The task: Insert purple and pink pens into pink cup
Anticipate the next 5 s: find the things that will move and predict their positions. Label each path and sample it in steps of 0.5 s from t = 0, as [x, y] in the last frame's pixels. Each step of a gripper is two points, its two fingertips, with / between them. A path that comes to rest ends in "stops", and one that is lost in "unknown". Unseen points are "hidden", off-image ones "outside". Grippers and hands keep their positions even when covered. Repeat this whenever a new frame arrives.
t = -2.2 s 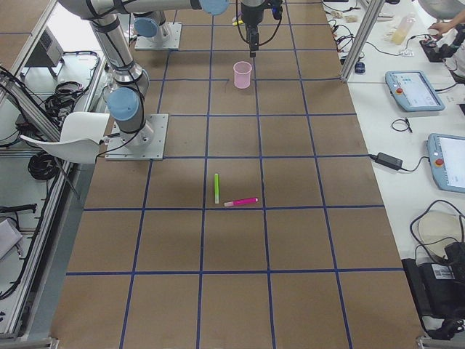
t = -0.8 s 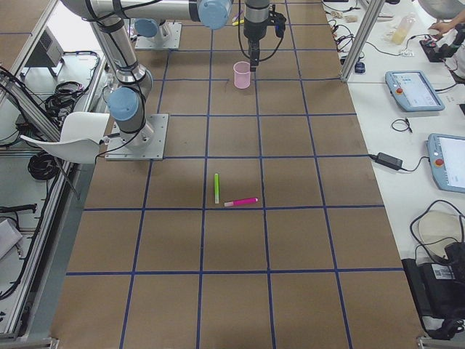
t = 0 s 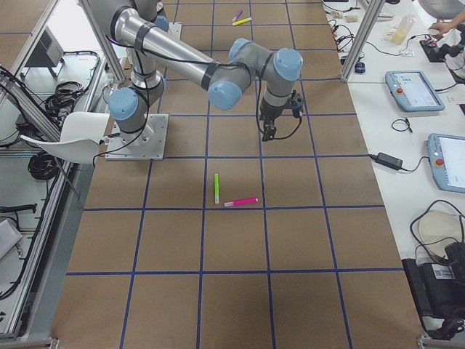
pink pen: [241, 202] [241, 202] [241, 202] [241, 202] [241, 202] [242, 204] [255, 171] [267, 127] [262, 94] [257, 62] [256, 58]
purple pen: [238, 15] [238, 15] [238, 15] [238, 15] [238, 15] [238, 15] [238, 15] [238, 15] hidden hidden [236, 4]
right gripper: [266, 141]/[270, 136] [263, 176]/[266, 170] [259, 202]/[261, 196] [257, 205]/[259, 198] [255, 207]/[256, 200] [257, 207]/[257, 202] [269, 171]/[269, 168] [280, 124]/[278, 122] [271, 90]/[270, 88] [263, 56]/[263, 53] [262, 51]/[261, 48]

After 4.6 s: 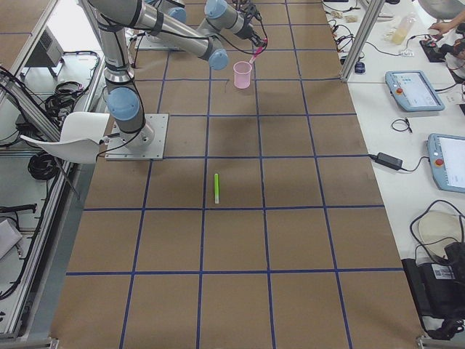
pink pen: [256, 55] [256, 58] [249, 67] [246, 71] stops
purple pen: hidden [236, 4] hidden hidden hidden hidden hidden hidden hidden hidden [237, 66]
right gripper: [262, 48]/[261, 46] [262, 51]/[261, 49] [255, 60]/[255, 57] [261, 68]/[260, 65] [270, 76]/[268, 71] [264, 76]/[263, 72] [258, 76]/[257, 72] [252, 76]/[252, 72] stops
left gripper: [237, 11]/[242, 12] outside outside outside outside outside outside outside outside outside [234, 57]/[238, 57]

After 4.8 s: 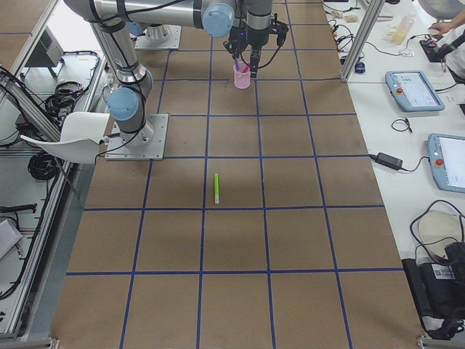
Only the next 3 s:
right gripper: [254, 78]/[254, 73] [253, 77]/[253, 73] [253, 77]/[253, 72] [253, 75]/[253, 70] [251, 68]/[251, 63] [248, 64]/[248, 60] [246, 63]/[246, 58]

